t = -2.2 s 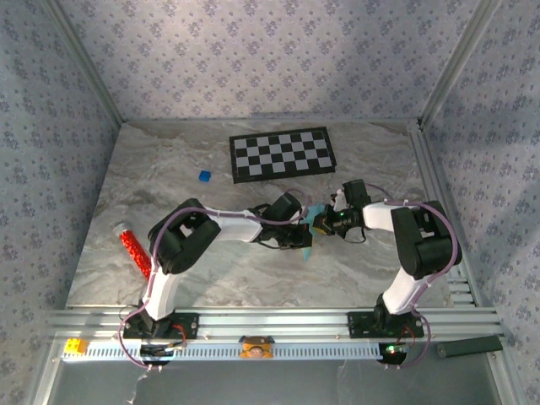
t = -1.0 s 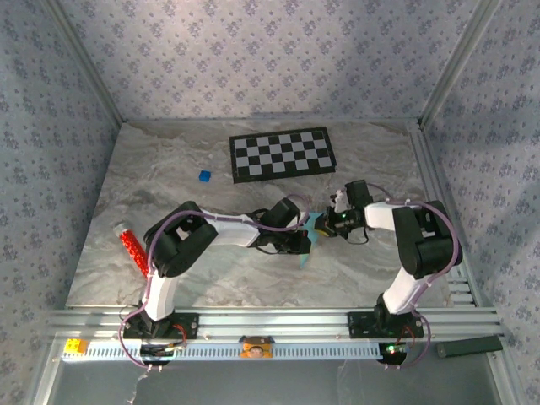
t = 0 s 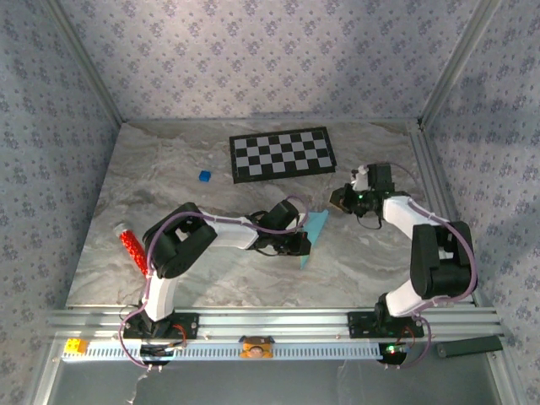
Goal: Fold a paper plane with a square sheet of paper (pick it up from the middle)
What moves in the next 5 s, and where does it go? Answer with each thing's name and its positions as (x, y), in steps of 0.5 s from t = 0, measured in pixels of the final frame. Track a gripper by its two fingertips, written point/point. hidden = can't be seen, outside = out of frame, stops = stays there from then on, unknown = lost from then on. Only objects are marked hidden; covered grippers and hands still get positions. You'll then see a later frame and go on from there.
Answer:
robot's left gripper: (309, 253)/(309, 253) (309, 254)/(309, 254) (306, 260)/(306, 260) (301, 269)/(301, 269) (293, 279)/(293, 279) (291, 248)/(292, 247) (295, 248)/(301, 247) (299, 247)/(305, 245) (302, 246)/(308, 244) (306, 244)/(310, 243) (300, 240)/(300, 240)
robot's right gripper: (329, 200)/(330, 201) (314, 235)/(314, 235) (314, 235)/(314, 235) (314, 236)/(314, 236) (313, 236)/(314, 236) (313, 232)/(314, 232) (323, 228)/(326, 230) (321, 233)/(324, 235) (317, 241)/(319, 242) stops

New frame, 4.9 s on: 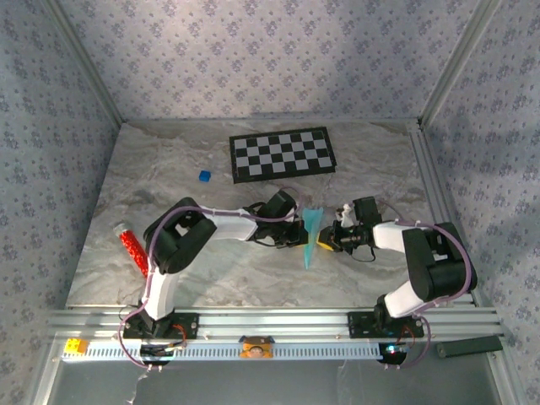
light blue paper plane: (311, 232) (274, 227) (266, 229) (267, 230) (269, 230) (271, 229) (272, 229) (269, 229) stops
robot's left gripper: (307, 242)/(307, 242) (267, 231)/(267, 231) (261, 237)/(262, 237) (261, 239)/(264, 239) (263, 238)/(267, 239) (265, 240)/(269, 240) (265, 238)/(272, 238) (263, 237)/(273, 237) (264, 235)/(275, 235) (264, 225)/(277, 224) (204, 204)/(231, 198)
robot's right gripper: (317, 241)/(318, 242) (317, 236)/(320, 238) (313, 235)/(316, 236) (312, 235)/(315, 237) (311, 236)/(314, 237) (311, 236)/(314, 238) (312, 236)/(315, 238) (318, 230)/(321, 232) (320, 229)/(323, 231) (327, 222)/(331, 224) (358, 194)/(378, 197)

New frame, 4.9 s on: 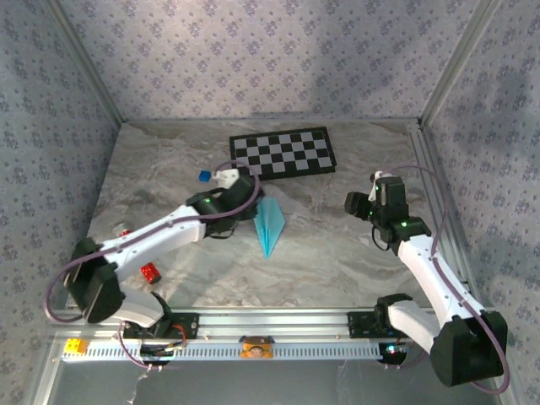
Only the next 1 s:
robot's left gripper: (224, 205)/(247, 202) (141, 212)/(171, 203) (147, 201)/(175, 196)
robot's right gripper: (351, 199)/(368, 203) (364, 202)/(385, 203) (359, 195)/(387, 195)

